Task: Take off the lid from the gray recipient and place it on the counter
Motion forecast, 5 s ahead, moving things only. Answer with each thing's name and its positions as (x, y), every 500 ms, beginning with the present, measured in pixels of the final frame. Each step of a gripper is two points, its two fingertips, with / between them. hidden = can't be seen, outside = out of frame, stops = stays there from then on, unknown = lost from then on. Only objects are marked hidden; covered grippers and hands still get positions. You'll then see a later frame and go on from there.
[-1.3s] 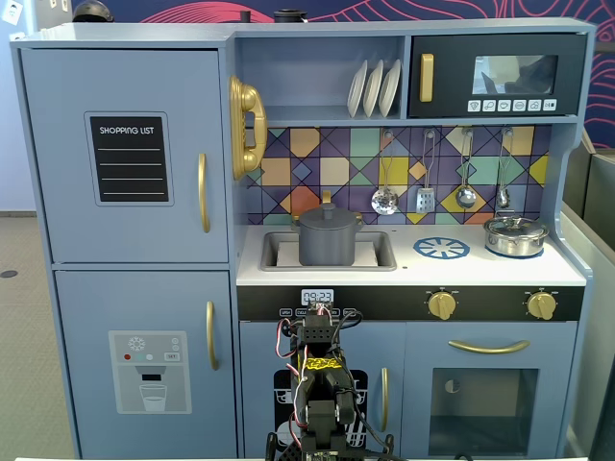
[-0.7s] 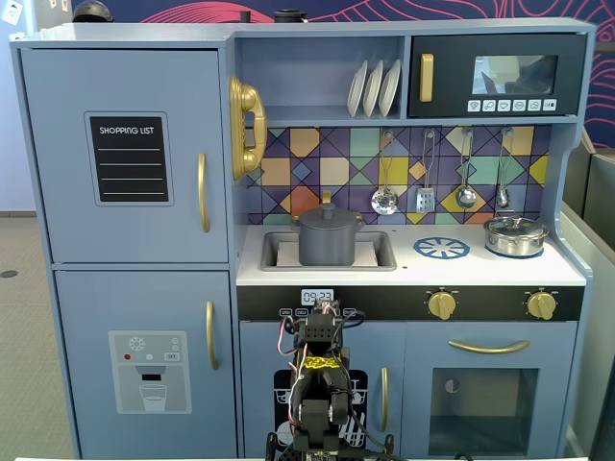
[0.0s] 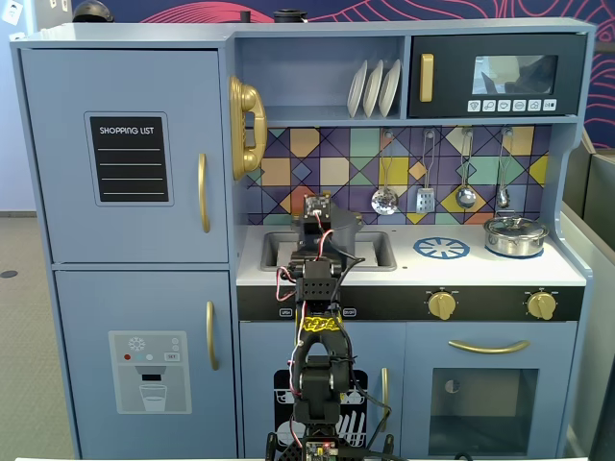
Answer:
gray pot lid: (328, 216) (328, 216) (328, 216) (328, 216) (332, 211) (336, 206) (340, 201) (381, 221) (421, 241) (436, 256) (432, 260)
black robot gripper: (313, 229)/(321, 229) (320, 210)/(344, 211) (320, 207)/(345, 208) (321, 206)/(343, 207) (325, 201)/(343, 202) (329, 196)/(344, 197) (333, 191)/(344, 192) (373, 212)/(384, 212) (414, 234)/(424, 231) (430, 249)/(441, 246) (427, 252)/(439, 250)

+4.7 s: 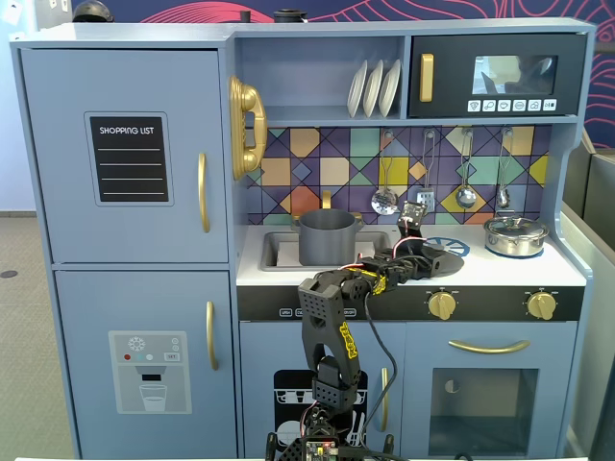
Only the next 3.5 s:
black robot gripper: (430, 254)/(441, 251) (425, 252)/(438, 250) (426, 250)/(447, 251) (420, 238)/(447, 239) (385, 233)/(411, 234) (334, 275)/(351, 279) (318, 317)/(325, 317) (318, 323)/(324, 323)

